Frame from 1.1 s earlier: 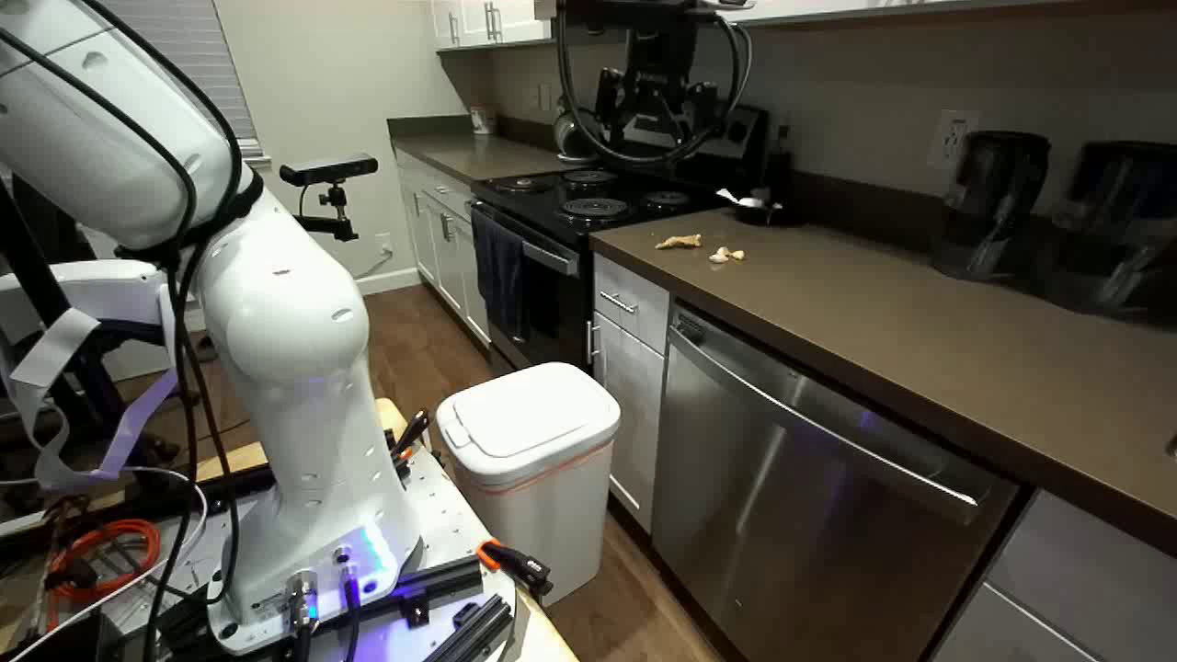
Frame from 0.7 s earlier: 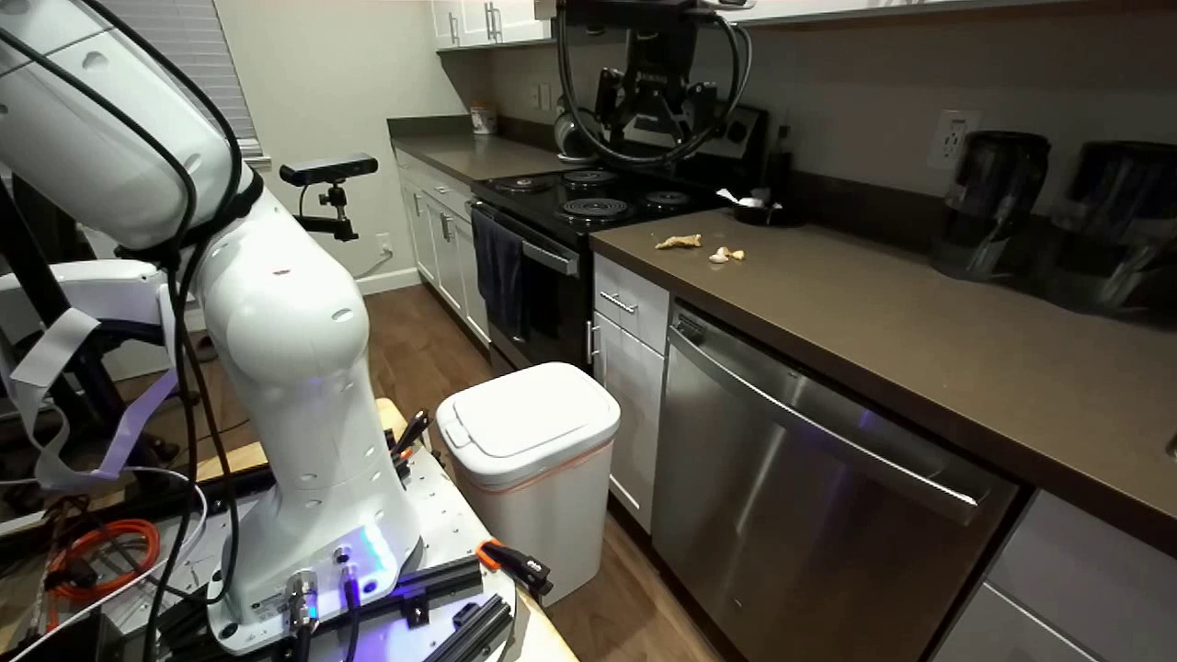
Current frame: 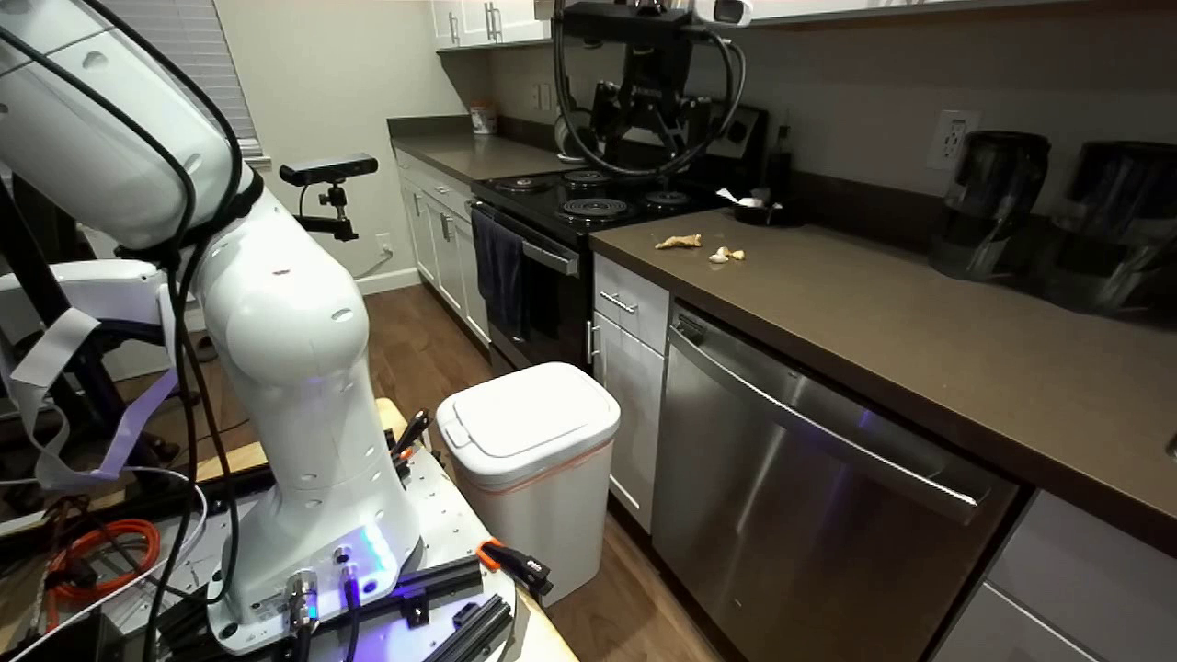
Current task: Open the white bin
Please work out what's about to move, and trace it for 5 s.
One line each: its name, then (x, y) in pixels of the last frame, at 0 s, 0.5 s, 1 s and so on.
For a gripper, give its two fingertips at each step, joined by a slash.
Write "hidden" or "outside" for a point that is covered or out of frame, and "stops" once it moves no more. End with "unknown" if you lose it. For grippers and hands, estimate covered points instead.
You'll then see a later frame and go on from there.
gripper: (668, 192)/(612, 176) (625, 289)/(575, 268) (578, 344)/(534, 328) (519, 370)/(484, 354) (473, 396)/(441, 376) (469, 387)/(440, 365) (466, 361)/(439, 342) (436, 384)/(420, 375) (433, 396)/(401, 383) (441, 393)/(405, 382) (445, 411)/(424, 406)

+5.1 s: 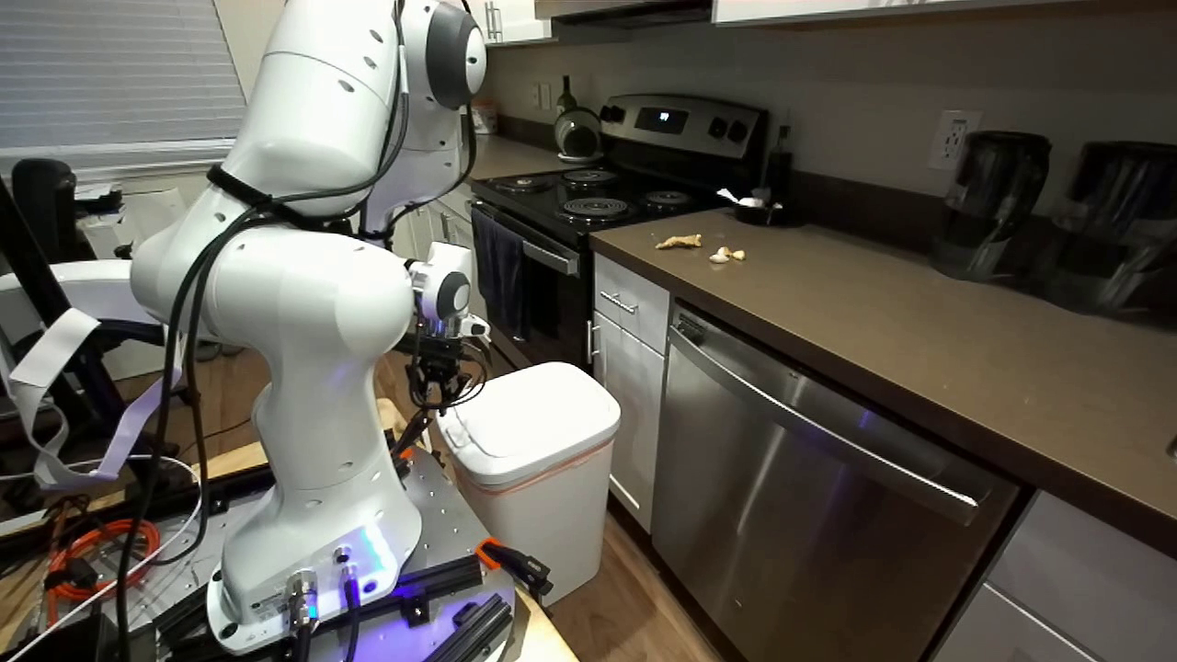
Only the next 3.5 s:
white bin lid: (528, 408) (528, 408) (528, 408) (528, 408) (528, 408) (529, 405) (530, 398) (542, 378)
gripper: (442, 415)/(426, 411) (426, 424)/(426, 424) (430, 431)/(428, 431) (451, 425)/(449, 425) (453, 428)/(451, 428) (450, 432)/(447, 432) (454, 421)/(453, 421) (473, 367)/(471, 367)

